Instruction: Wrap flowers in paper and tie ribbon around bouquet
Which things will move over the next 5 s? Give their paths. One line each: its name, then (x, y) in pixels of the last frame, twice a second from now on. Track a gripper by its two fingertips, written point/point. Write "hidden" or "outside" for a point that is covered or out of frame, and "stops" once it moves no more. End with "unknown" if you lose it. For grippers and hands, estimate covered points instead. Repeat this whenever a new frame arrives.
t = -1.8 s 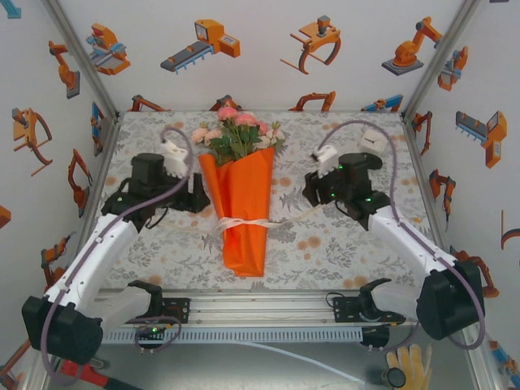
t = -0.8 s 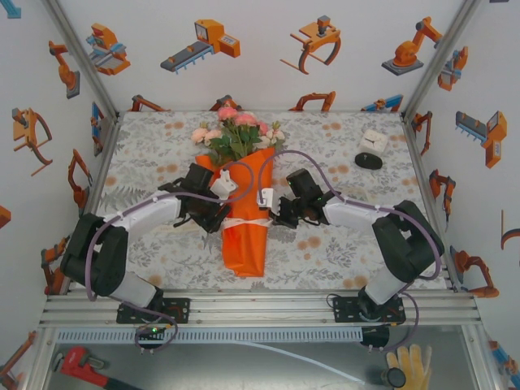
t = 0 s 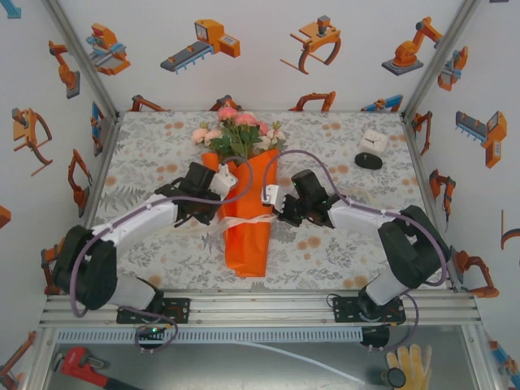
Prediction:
flower bouquet in orange paper: (242, 181) (242, 181) (242, 181) (242, 172) (242, 164) (240, 162) (237, 165) (238, 166) (238, 166) (239, 163) (237, 161)
cream ribbon: (246, 220) (247, 220) (248, 219) (249, 211) (251, 202) (248, 203) (245, 208) (245, 209) (245, 209) (247, 205) (247, 202)
robot's left gripper: (217, 204)/(221, 207) (221, 213)/(227, 223) (223, 215)/(231, 227) (219, 214)/(219, 214) (186, 204)/(186, 204) (166, 212)/(166, 212) (155, 216)/(170, 207) (209, 191)/(224, 201) (220, 190)/(232, 204) (225, 199)/(225, 199) (208, 203)/(208, 203)
robot's right gripper: (270, 214)/(270, 214) (270, 212)/(270, 212) (270, 212)/(270, 212) (272, 209)/(272, 209) (304, 184)/(304, 184) (333, 192)/(333, 192) (343, 178)/(357, 185) (270, 204)/(281, 193) (258, 207)/(265, 194) (265, 199)/(265, 199) (290, 194)/(290, 194)

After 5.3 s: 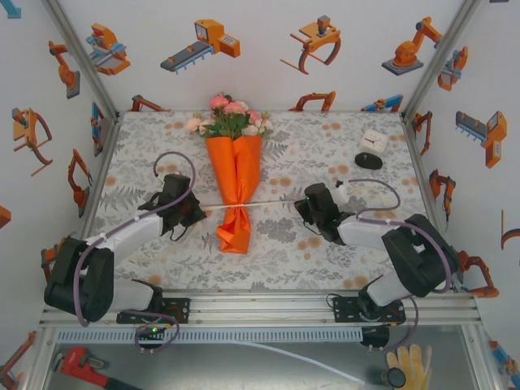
flower bouquet in orange paper: (232, 163) (235, 167) (252, 167) (255, 167) (255, 167) (250, 167) (243, 168) (236, 168) stops
cream ribbon: (241, 205) (245, 210) (270, 206) (275, 206) (275, 206) (267, 208) (257, 210) (248, 213) stops
robot's left gripper: (195, 204)/(195, 204) (196, 209)/(196, 209) (168, 210)/(180, 202) (195, 213)/(207, 201) (193, 212)/(215, 202) (241, 194)/(260, 206) (246, 198)/(246, 198) (205, 195)/(220, 198) (172, 200)/(196, 199) (177, 221)/(196, 223) (185, 228)/(185, 228)
robot's right gripper: (311, 198)/(311, 198) (336, 204)/(336, 204) (357, 185)/(363, 195) (340, 195)/(346, 207) (342, 188)/(355, 203) (326, 200)/(336, 205) (330, 207)/(330, 207) (330, 210)/(342, 214) (327, 224)/(338, 226) (333, 221)/(333, 221) (335, 216)/(335, 216)

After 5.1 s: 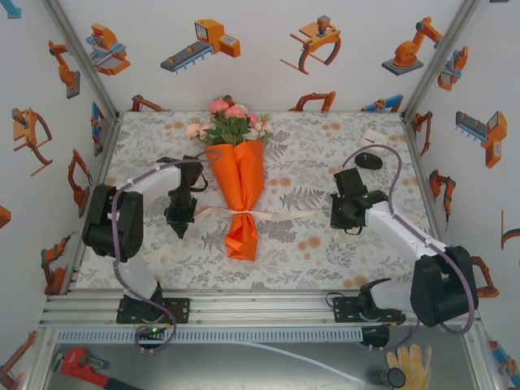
robot's left gripper: (183, 225)/(183, 225) (201, 187)/(201, 187) (214, 167)/(214, 167) (208, 175)/(208, 175) (208, 176)/(208, 176) (194, 180)/(199, 181) (187, 190)/(203, 194) (191, 162)/(206, 162) (205, 169)/(215, 177) (210, 173)/(214, 178) (209, 168)/(215, 175)
robot's right gripper: (335, 214)/(337, 215) (280, 185)/(295, 181) (222, 184)/(235, 179) (224, 194)/(232, 180) (211, 191)/(213, 184) (212, 183)/(212, 183) (212, 181)/(212, 181) (211, 184)/(211, 184) stops

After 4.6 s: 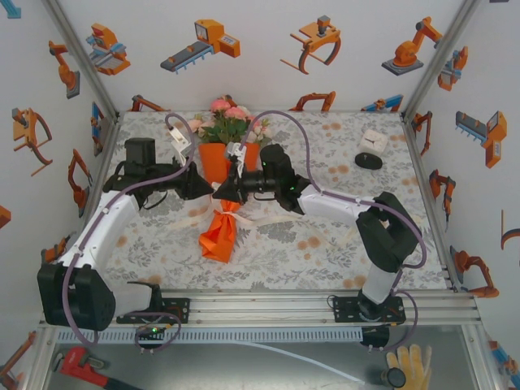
cream ribbon: (243, 218) (243, 218) (243, 218) (243, 218) (243, 218) (242, 218) (242, 217) (239, 215) (232, 213) (226, 212) (215, 212)
robot's left gripper: (209, 174)/(213, 178) (209, 168)/(215, 174) (201, 170)/(207, 170) (204, 174)/(208, 171) (208, 171)/(208, 171) (209, 171)/(209, 171) (209, 175)/(209, 175) (209, 178)/(209, 178) (215, 188)/(215, 188) (215, 175)/(215, 175) (210, 165)/(210, 165)
robot's right gripper: (211, 185)/(211, 185) (209, 186)/(209, 186) (208, 186)/(208, 186) (208, 186)/(208, 186) (208, 188)/(210, 180) (327, 171)/(338, 174) (359, 219)/(366, 225) (311, 183)/(311, 183) (189, 147)/(193, 148) (252, 142)/(274, 146) (190, 232)/(194, 213)

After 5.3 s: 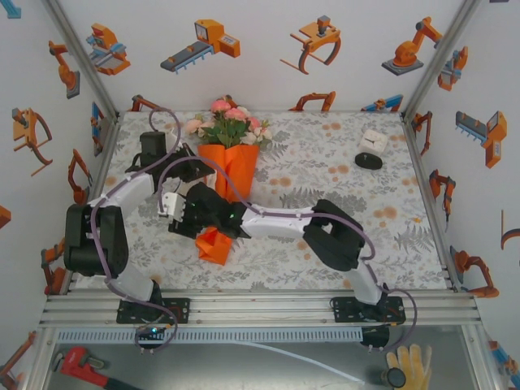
robot's right gripper: (167, 225)/(171, 209) (166, 214)/(176, 201) (165, 213)/(177, 197) (168, 202)/(179, 191) (174, 200)/(174, 200) (142, 215)/(142, 215) (154, 267)/(154, 267) (153, 233)/(154, 229) (171, 230)/(174, 218) (176, 251)/(174, 236) (179, 253)/(176, 245)

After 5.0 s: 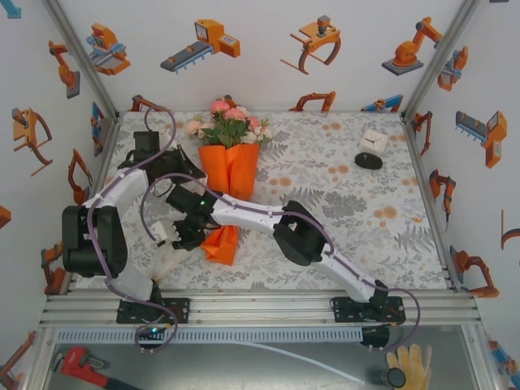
cream ribbon: (211, 218) (211, 218) (213, 217) (214, 217) (215, 217) (218, 217) (222, 216) (223, 216) (224, 216) stops
robot's left gripper: (199, 164)/(199, 164) (199, 164)/(199, 164) (202, 164)/(202, 164) (206, 167)/(206, 167) (195, 179)/(195, 179) (191, 179)/(191, 179) (181, 200)/(185, 199) (173, 191)/(188, 188) (192, 215)/(206, 215) (208, 210)/(209, 210) (210, 203)/(210, 203)
robot's right gripper: (179, 253)/(176, 245) (182, 248)/(182, 248) (183, 223)/(183, 223) (217, 221)/(217, 221) (194, 225)/(194, 225) (192, 214)/(192, 214) (206, 214)/(206, 214) (206, 217)/(206, 217) (206, 219)/(206, 219) (206, 219)/(206, 218) (235, 191)/(241, 183)

